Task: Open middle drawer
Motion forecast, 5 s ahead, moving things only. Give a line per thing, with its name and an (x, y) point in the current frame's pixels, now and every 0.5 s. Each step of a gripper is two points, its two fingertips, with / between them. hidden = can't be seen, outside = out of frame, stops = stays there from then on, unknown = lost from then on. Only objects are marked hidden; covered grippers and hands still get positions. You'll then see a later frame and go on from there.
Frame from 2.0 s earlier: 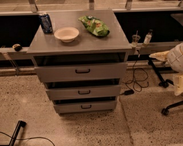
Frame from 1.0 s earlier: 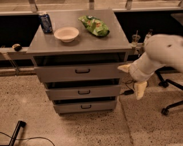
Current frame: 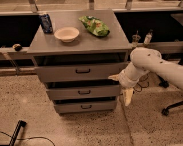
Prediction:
robot gripper: (108, 78)/(126, 106) (104, 88)/(119, 114) (102, 88)/(115, 115) (101, 85)/(112, 112) (100, 83)/(109, 109) (100, 82)/(106, 106) (101, 82)/(106, 106) (102, 82)/(106, 104) (103, 84)/(105, 102) (103, 86)/(105, 100) (102, 88)/(105, 101)

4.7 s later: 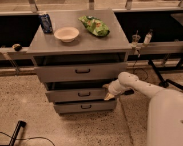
grey drawer with black handle: (83, 91) (84, 93) (84, 94) (84, 94) (84, 94) (84, 94) (84, 94) (84, 94) (84, 94) (84, 94) (84, 97)
robot gripper: (103, 86)/(105, 100) (102, 89)/(105, 102) (102, 92)/(105, 106) (101, 95)/(106, 113) (101, 92)/(109, 120) (101, 91)/(108, 118) (101, 89)/(108, 115) (102, 88)/(106, 111) (102, 91)/(104, 105) (103, 92)/(104, 106) (103, 98)/(104, 111)

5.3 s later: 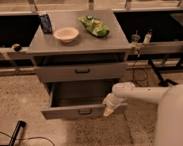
grey drawer with black handle: (84, 100) (85, 103) (85, 103) (85, 103) (85, 103) (85, 103) (85, 105) (85, 106) (85, 108) stops
robot gripper: (102, 104)/(104, 116) (101, 107)/(103, 119) (100, 104)/(102, 115) (101, 102)/(102, 109) (102, 104)/(102, 106) (102, 107)/(103, 108) (102, 110)/(102, 112) (100, 114)/(102, 115) (100, 116)/(102, 118) (101, 116)/(102, 118) (103, 112)/(104, 114)

